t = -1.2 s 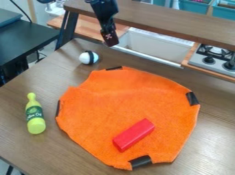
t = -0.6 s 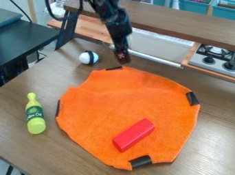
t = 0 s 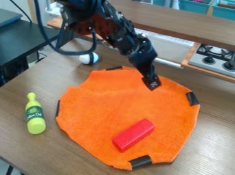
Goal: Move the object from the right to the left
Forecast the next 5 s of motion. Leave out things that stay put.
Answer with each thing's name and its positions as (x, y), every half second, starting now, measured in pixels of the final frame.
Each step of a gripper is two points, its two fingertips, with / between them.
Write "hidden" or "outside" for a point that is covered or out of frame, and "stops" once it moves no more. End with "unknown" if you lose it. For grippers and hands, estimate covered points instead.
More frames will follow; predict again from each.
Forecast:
red rectangular block: (134, 135) (134, 135) (134, 135) (134, 135) (134, 135) (134, 135) (133, 134) (135, 130) (149, 111) (125, 111) (90, 104)
black robot gripper: (156, 88)/(151, 84) (164, 115)/(157, 110) (152, 133)/(145, 127) (141, 137)/(135, 131) (142, 137)/(135, 130) (144, 139)/(136, 130) (145, 140)/(137, 130) (147, 135)/(139, 125) (160, 115)/(153, 106) (134, 112)/(128, 105) (97, 104)/(92, 98)

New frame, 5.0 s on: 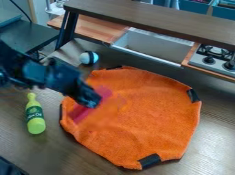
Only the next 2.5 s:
red rectangular block: (90, 104) (75, 84) (65, 76) (57, 73) (55, 72) (54, 72)
black robot gripper: (97, 104)/(92, 98) (82, 83)/(77, 77) (72, 75)/(67, 69) (65, 71)/(60, 65) (64, 70)/(58, 65) (62, 69)/(57, 64)

